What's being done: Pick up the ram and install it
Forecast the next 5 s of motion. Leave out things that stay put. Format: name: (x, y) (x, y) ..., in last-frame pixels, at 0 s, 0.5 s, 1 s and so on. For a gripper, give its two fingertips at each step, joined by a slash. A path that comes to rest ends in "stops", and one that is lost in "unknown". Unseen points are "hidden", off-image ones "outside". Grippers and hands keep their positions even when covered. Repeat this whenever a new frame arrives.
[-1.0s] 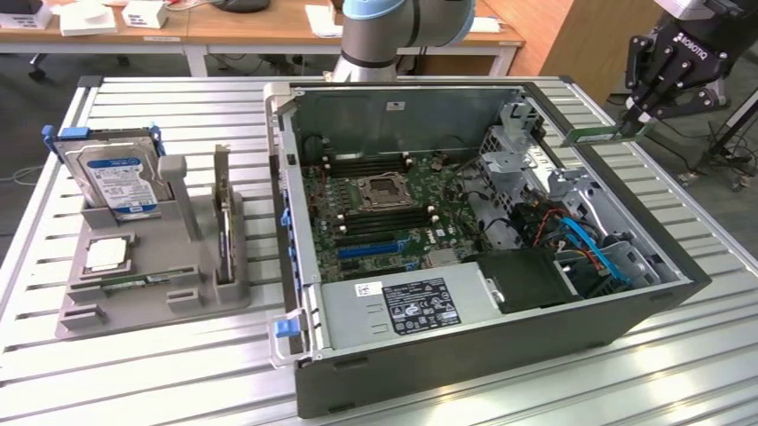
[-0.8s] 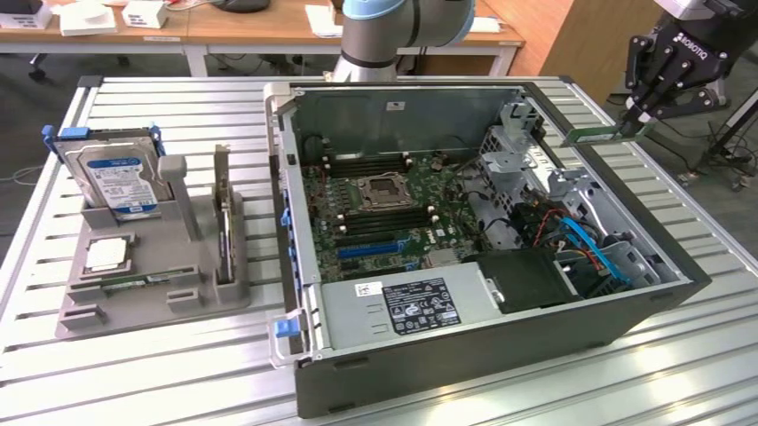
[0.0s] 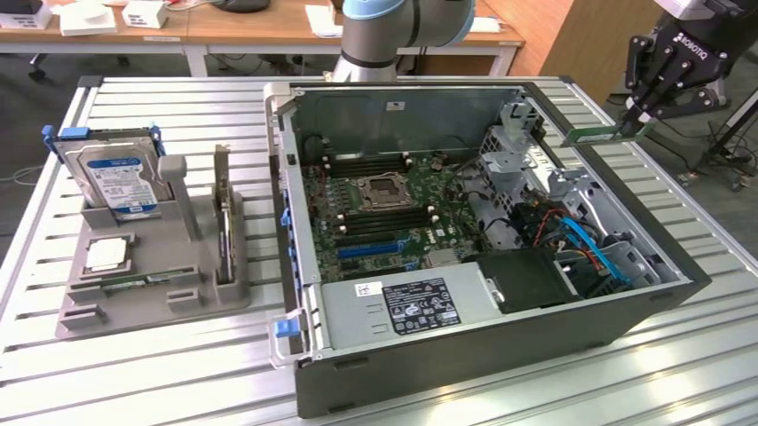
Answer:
green RAM stick: (605, 135) (598, 135) (592, 135) (585, 136) (578, 136) (570, 137) (560, 137) (549, 139) (538, 139) (528, 140) (518, 140)
gripper: (628, 128)/(629, 129) (628, 128)/(628, 129) (621, 129)/(621, 129) (609, 130)/(609, 130) (600, 130)/(600, 130) (590, 131)/(590, 131) (581, 131)/(581, 132) (571, 132)/(572, 132) (562, 132)/(562, 133) (551, 133)/(552, 133) (539, 134)/(540, 134)

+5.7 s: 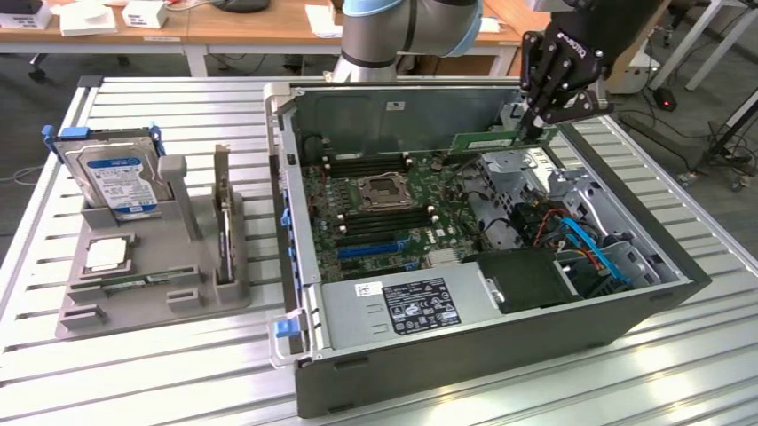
green RAM stick: (503, 141) (492, 142) (480, 143) (468, 143) (458, 144) (451, 144) (445, 144) (444, 144) (442, 142) (439, 139) (436, 135)
gripper: (524, 135)/(525, 135) (514, 136)/(514, 136) (503, 137)/(503, 137) (491, 137)/(491, 138) (481, 138)/(481, 139) (471, 139)/(472, 139) (467, 139)/(467, 140) (467, 139)/(467, 139) (465, 136)/(465, 136) (462, 132)/(462, 132) (459, 128)/(459, 129)

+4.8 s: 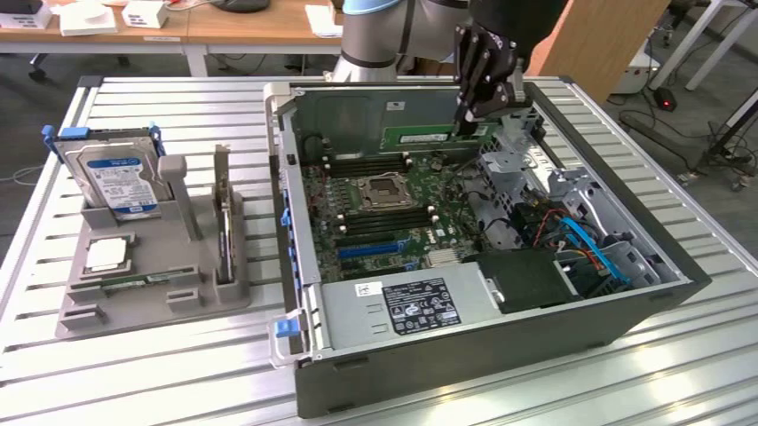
green RAM stick: (437, 137) (435, 132) (432, 126) (429, 121) (425, 117) (422, 113) (420, 111) (418, 109) (417, 109) (416, 111) (415, 116)
gripper: (461, 130)/(461, 130) (457, 125)/(457, 126) (453, 120)/(454, 121) (450, 116)/(450, 116) (446, 112)/(446, 112) (443, 108)/(443, 108) (440, 107)/(441, 107) (438, 105)/(438, 105) (437, 104)/(437, 104) (437, 106)/(437, 107) (435, 112)/(435, 112)

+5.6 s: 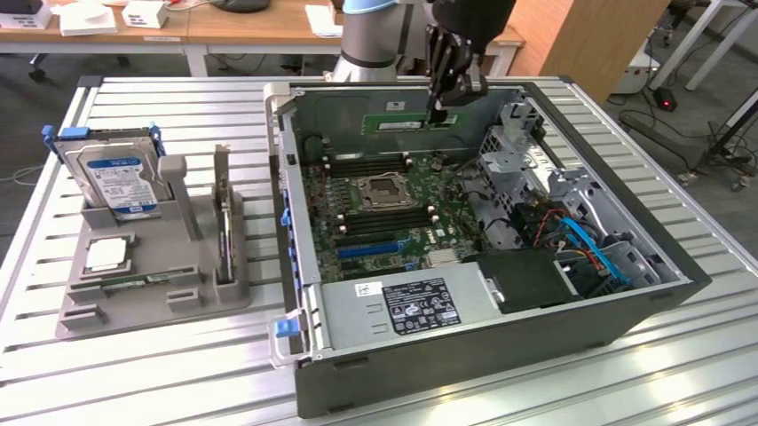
green RAM stick: (413, 123) (412, 129) (411, 132) (410, 134) (410, 134) (410, 135) (409, 138) (408, 141) (408, 145) (407, 148) (406, 151)
gripper: (433, 119)/(433, 119) (431, 124)/(431, 124) (430, 128)/(430, 129) (430, 129)/(430, 130) (430, 129)/(430, 130) (430, 130)/(430, 130) (428, 134)/(429, 134) (427, 138)/(427, 139) (426, 142)/(426, 142) stops

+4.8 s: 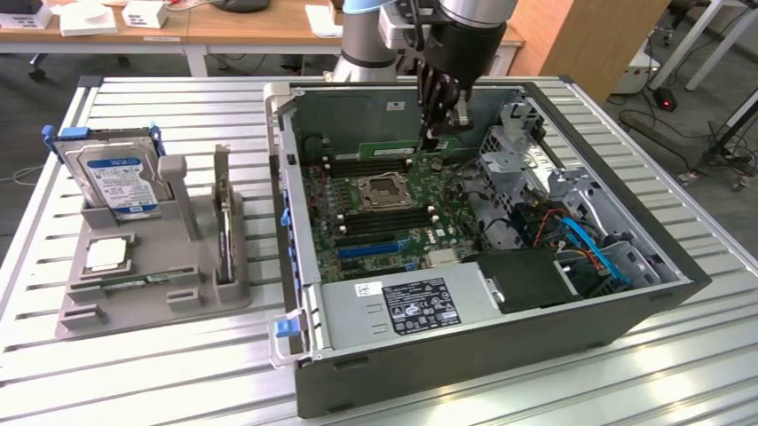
green RAM stick: (406, 150) (406, 152) (405, 154) (404, 156) (404, 158) (404, 160) (403, 163) (402, 166) (402, 168) stops
gripper: (425, 145)/(425, 146) (425, 147)/(425, 148) (424, 149)/(424, 150) (423, 152)/(423, 153) (423, 154)/(423, 155) (422, 156)/(422, 157) (421, 159)/(422, 160) (421, 162)/(421, 162) (420, 165)/(420, 165) stops

